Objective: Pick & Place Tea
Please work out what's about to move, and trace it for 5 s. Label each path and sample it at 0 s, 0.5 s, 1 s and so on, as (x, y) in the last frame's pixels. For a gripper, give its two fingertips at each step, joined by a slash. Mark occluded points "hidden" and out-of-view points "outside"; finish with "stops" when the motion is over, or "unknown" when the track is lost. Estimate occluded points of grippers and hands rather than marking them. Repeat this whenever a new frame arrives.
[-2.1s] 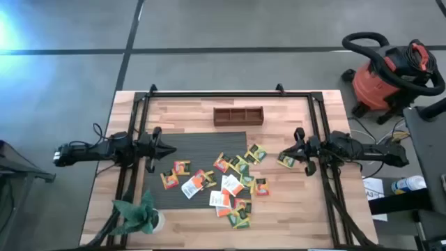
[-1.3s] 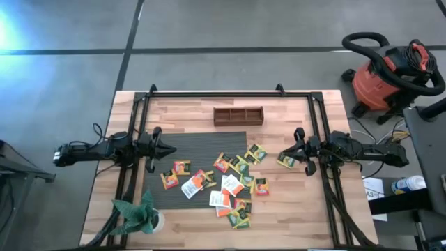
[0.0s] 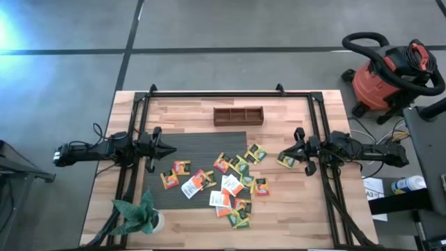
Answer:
robot's left gripper: (178, 151)/(177, 151) (178, 151)/(177, 151) (178, 151)/(177, 151) (178, 151)/(177, 151) (178, 151)/(178, 151) (177, 149)/(177, 150) (173, 130)/(173, 130) (175, 126)/(174, 126) (196, 120)/(197, 121) (226, 127)/(228, 129) (240, 136)/(240, 136)
robot's right gripper: (283, 154)/(283, 153) (283, 154)/(283, 153) (284, 152)/(284, 151) (285, 133)/(285, 133) (281, 133)/(280, 134) (276, 131)/(277, 131) (279, 141)/(283, 140) (273, 150)/(279, 149) (269, 154)/(275, 154) (268, 157)/(270, 156) (265, 158)/(265, 158)

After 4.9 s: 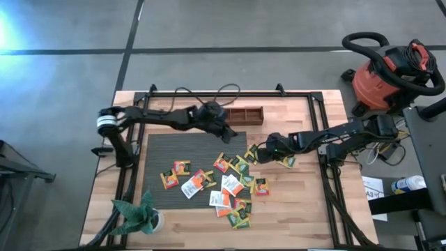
robot's left gripper: (237, 135)/(238, 135) (247, 138)/(248, 138) (248, 140)/(250, 142) (247, 146)/(249, 148) (249, 146)/(251, 147) (250, 143)/(252, 145) (246, 146)/(249, 148) (248, 142)/(250, 144) (246, 143)/(249, 145) stops
robot's right gripper: (264, 158)/(264, 158) (265, 158)/(265, 158) (264, 155)/(264, 155) (263, 157)/(263, 157) (263, 156)/(263, 156) (262, 156)/(262, 156) (260, 156)/(260, 156) (257, 154)/(257, 154) (258, 156)/(258, 156) (258, 154)/(258, 154) (256, 153)/(256, 153)

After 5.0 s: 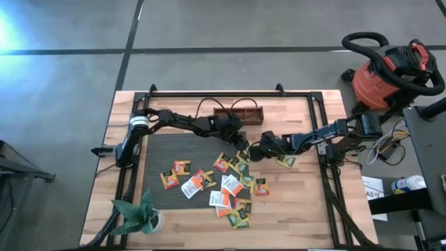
green and yellow tea bag: (245, 155) (245, 155) (245, 154) (246, 153) (247, 136) (235, 102) (236, 112) stops
robot's left gripper: (243, 142)/(246, 143) (245, 145)/(247, 147) (247, 144)/(248, 144) (247, 144)/(247, 144) (246, 128)/(246, 128) (235, 101)/(235, 101) (237, 110)/(237, 110) (237, 111)/(237, 111) (239, 103)/(239, 103) (237, 101)/(237, 103) (243, 103)/(244, 104)
robot's right gripper: (256, 153)/(256, 153) (255, 153)/(255, 153) (256, 153)/(256, 153) (256, 152)/(256, 152) (269, 142)/(269, 142) (273, 139)/(273, 139) (272, 142)/(272, 142) stops

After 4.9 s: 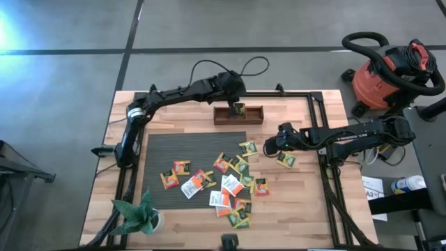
green and yellow tea bag: (248, 148) (248, 148) (248, 148) (247, 148) (243, 147) (244, 144) (244, 142) (243, 130) (238, 106) (239, 112) (238, 120)
robot's left gripper: (239, 94)/(239, 96) (246, 137)/(246, 139) (237, 145)/(239, 147) (239, 145)/(241, 146) (234, 143)/(236, 144) (237, 145)/(239, 146) (240, 146)/(240, 146) (237, 128)/(237, 128) (233, 102)/(233, 102) (235, 110)/(235, 110) (233, 122)/(233, 122)
robot's right gripper: (272, 143)/(272, 143) (263, 152)/(264, 152) (255, 155)/(258, 154) (254, 151)/(256, 150) (250, 153)/(252, 153) (251, 153)/(252, 153) (250, 153)/(252, 153) (255, 142)/(257, 141) (267, 136)/(269, 135) (266, 140)/(267, 140) (252, 129)/(253, 128)

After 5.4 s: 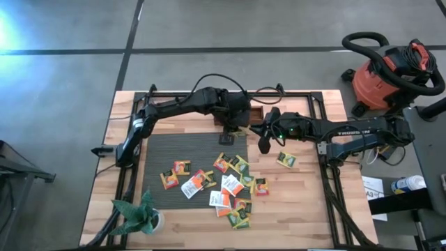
green and yellow tea bag: (238, 132) (242, 131) (244, 130) (244, 130) (243, 130) (243, 119) (241, 115) (239, 114) stops
robot's left gripper: (237, 129)/(237, 129) (241, 128)/(241, 128) (245, 128)/(245, 128) (246, 127)/(246, 127) (246, 127)/(246, 127) (241, 115)/(241, 115) (238, 108)/(238, 108) (239, 110)/(239, 110) (236, 112)/(236, 112) (238, 109)/(238, 109) (240, 102)/(240, 104)
robot's right gripper: (249, 129)/(250, 128) (249, 131)/(250, 130) (250, 132)/(251, 131) (248, 133)/(248, 133) (246, 132)/(246, 132) (250, 133)/(252, 129) (256, 135)/(259, 131) stops

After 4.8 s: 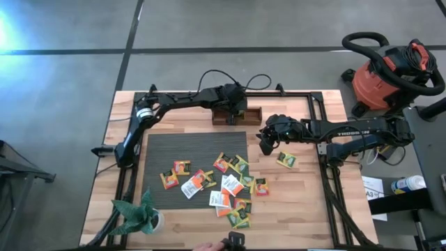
green and yellow tea bag: (286, 160) (286, 160) (286, 160) hidden (278, 155) (275, 154) (271, 153) stops
robot's left gripper: (238, 105)/(238, 107) (238, 97)/(239, 99) (239, 123)/(240, 126) (237, 134)/(238, 137) (238, 133)/(238, 136) (247, 138)/(248, 139) (261, 148)/(263, 148) (262, 150)/(263, 151) stops
robot's right gripper: (257, 136)/(259, 132) (257, 136)/(260, 132) (280, 149)/(283, 146) (289, 165)/(294, 163) (280, 162)/(284, 161) (273, 159)/(277, 158) (272, 158)/(276, 158) (272, 157)/(275, 156) stops

